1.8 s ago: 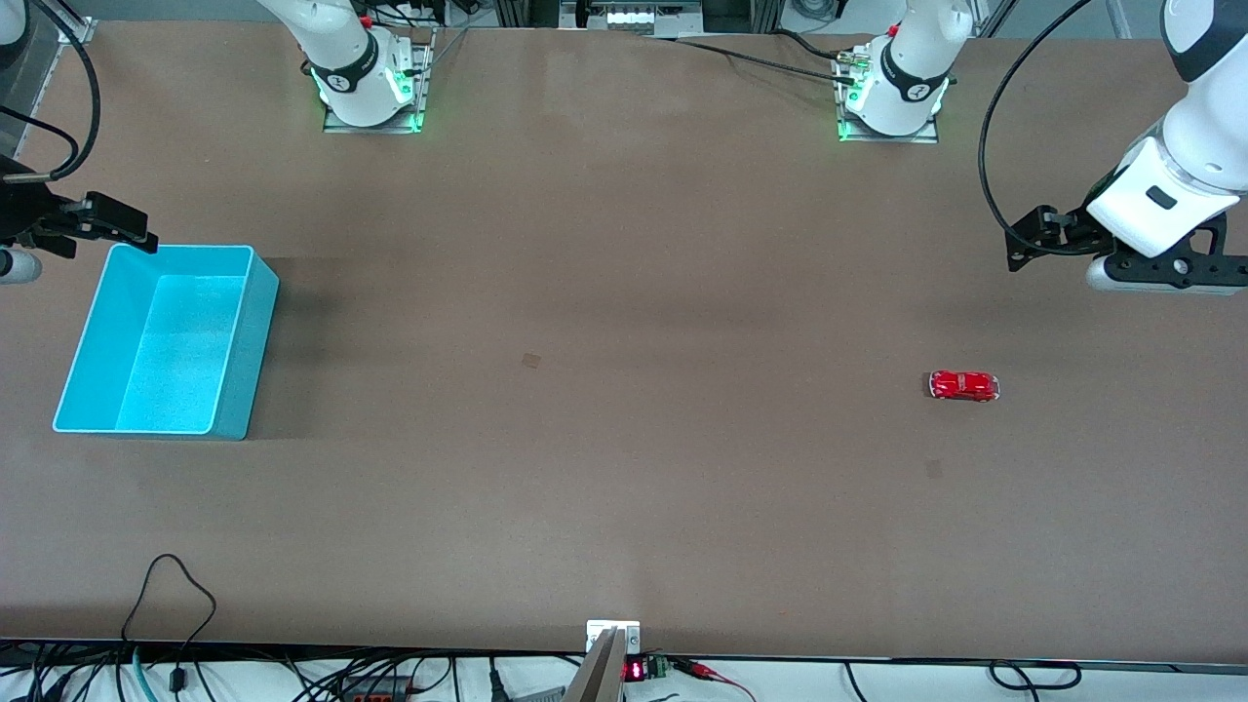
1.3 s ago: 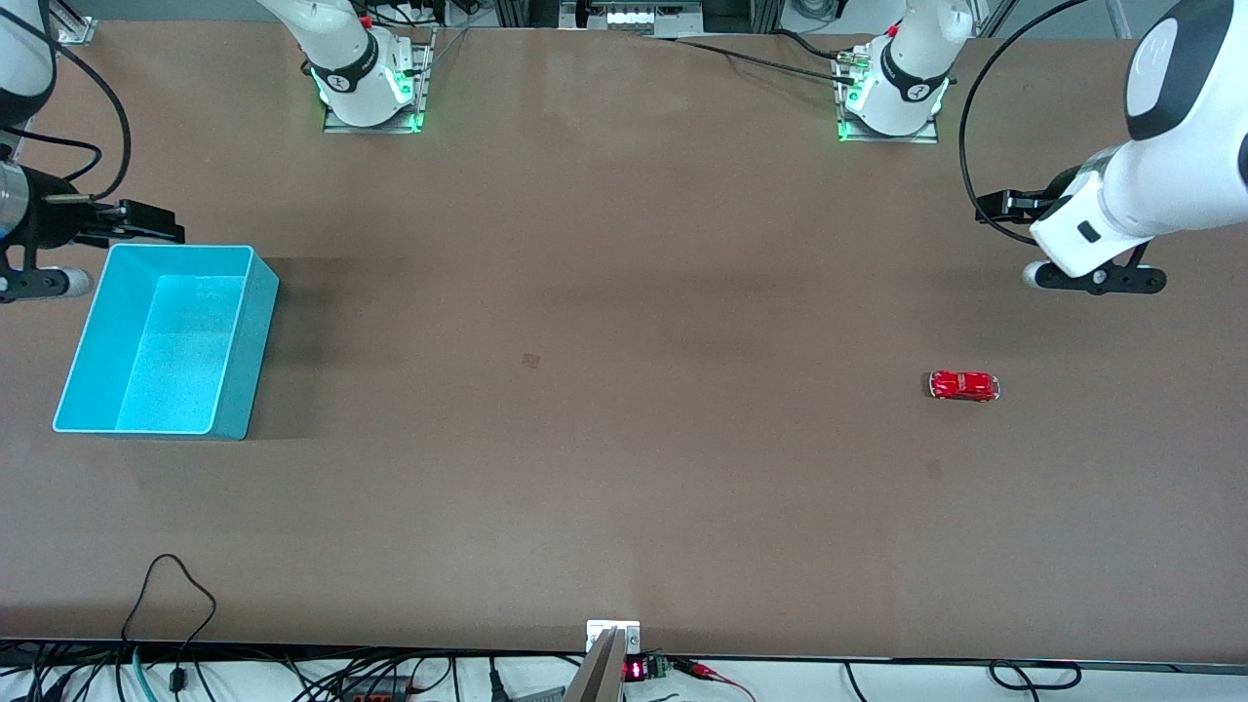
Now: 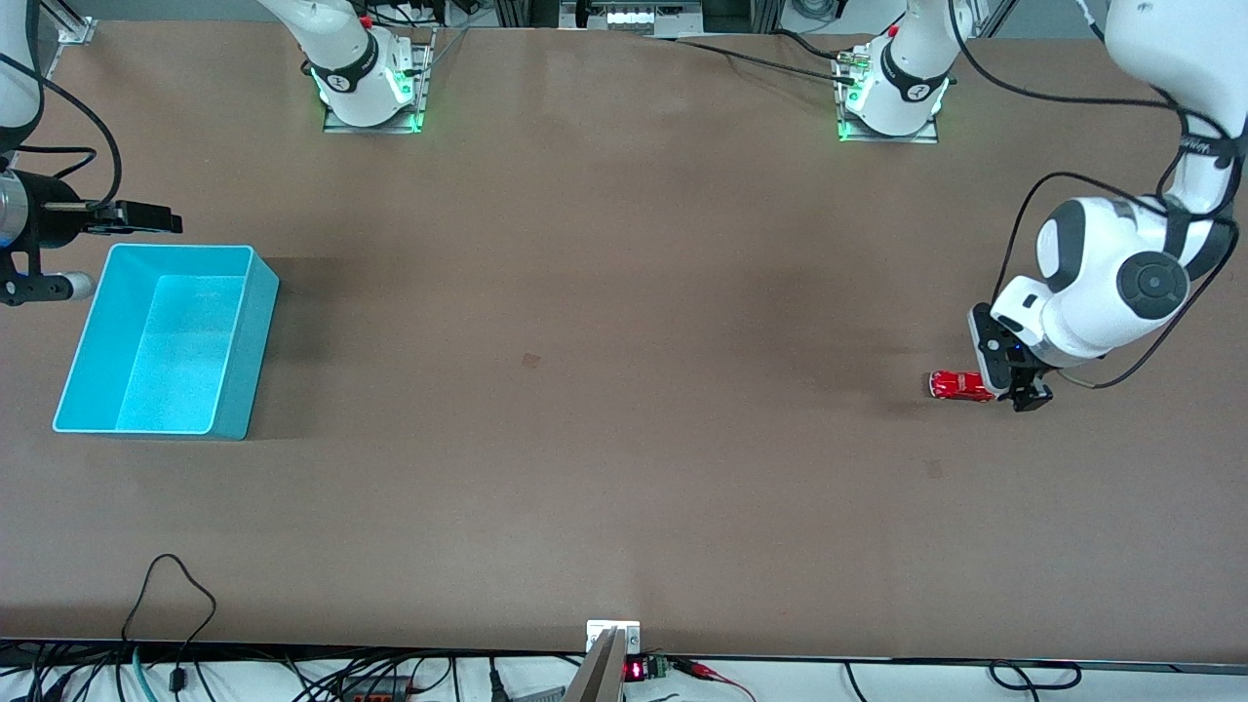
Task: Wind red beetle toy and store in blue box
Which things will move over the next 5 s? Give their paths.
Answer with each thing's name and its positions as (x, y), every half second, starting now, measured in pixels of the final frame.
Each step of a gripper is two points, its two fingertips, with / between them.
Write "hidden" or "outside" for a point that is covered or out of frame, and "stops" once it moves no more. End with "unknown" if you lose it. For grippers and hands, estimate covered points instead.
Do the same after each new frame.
red beetle toy car: (963, 386) (963, 386) (963, 386) (984, 385) (1039, 381) (1064, 379) (1000, 376) (786, 364) (499, 346) (336, 334) (314, 331)
robot's left gripper: (990, 343)/(1005, 394) (973, 358)/(983, 405) (971, 372)/(976, 394) (982, 371)/(987, 393) (1050, 369)/(1055, 391) (1076, 366)/(1082, 389) (1086, 353)/(1098, 402) (1110, 340)/(1123, 393) (1085, 309)/(1103, 365) (1071, 278)/(1105, 333) (1017, 255)/(1076, 293)

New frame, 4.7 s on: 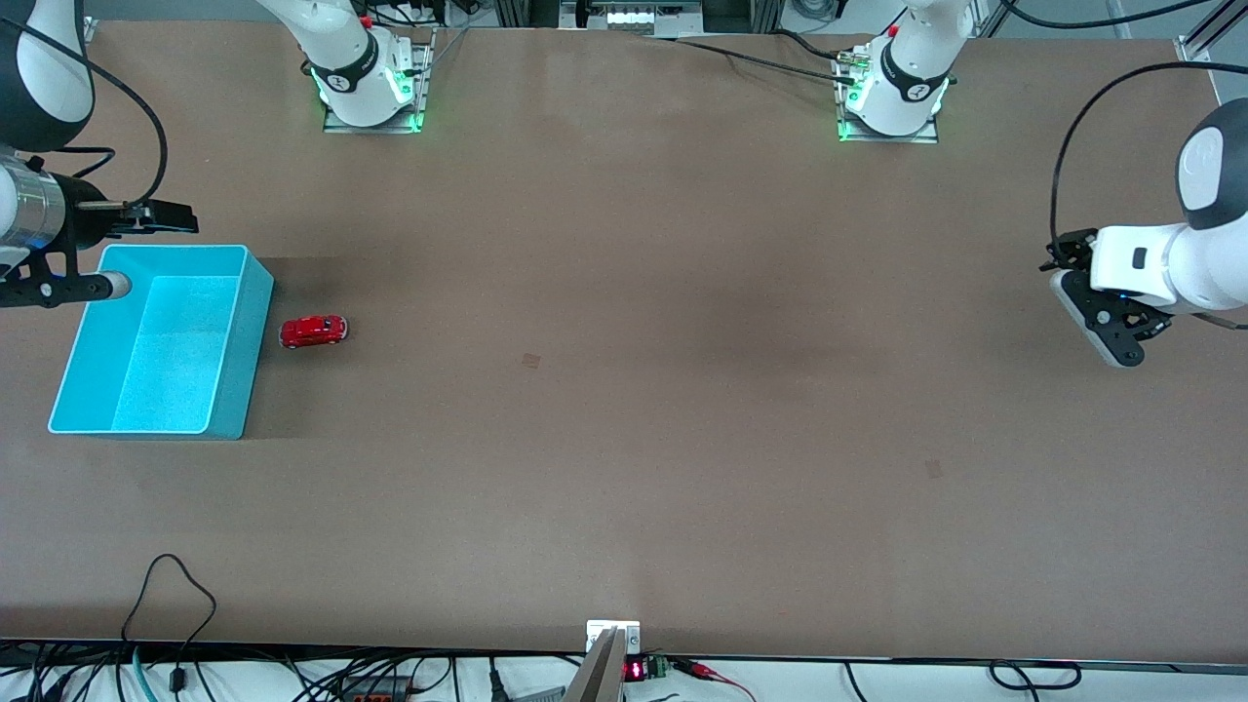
red beetle toy car: (314, 331) (314, 331) (314, 331) (314, 331) (314, 331) (315, 333) (317, 338) (319, 344) (283, 345) (189, 341) (157, 336)
robot's left gripper: (1047, 266)/(1088, 318) (1001, 259)/(1071, 288) (1015, 282)/(1092, 301) (1013, 273)/(1092, 271) (1027, 237)/(1106, 233) stops
robot's right gripper: (121, 230)/(191, 225) (146, 275)/(212, 266) (196, 315)/(250, 286) (259, 345)/(288, 297) (301, 360)/(311, 310) (302, 349)/(308, 303) (318, 344)/(321, 304) (322, 341)/(325, 318) (301, 361)/(321, 340) (166, 353)/(198, 346) (141, 343)/(171, 344)

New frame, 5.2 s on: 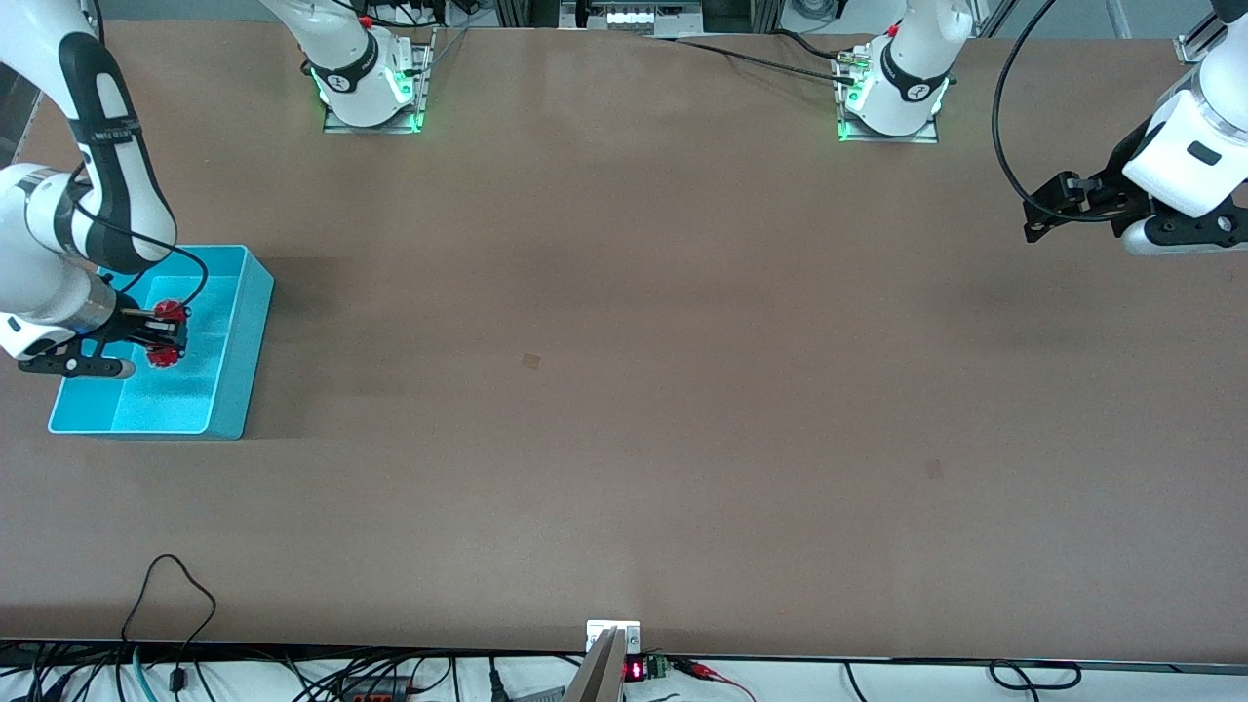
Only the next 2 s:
red beetle toy car: (166, 333) (189, 333) stops
robot's right gripper: (152, 342)/(181, 344) (176, 342)/(203, 344) (171, 346)/(207, 349) (116, 353)/(176, 356) (31, 291)/(107, 292)

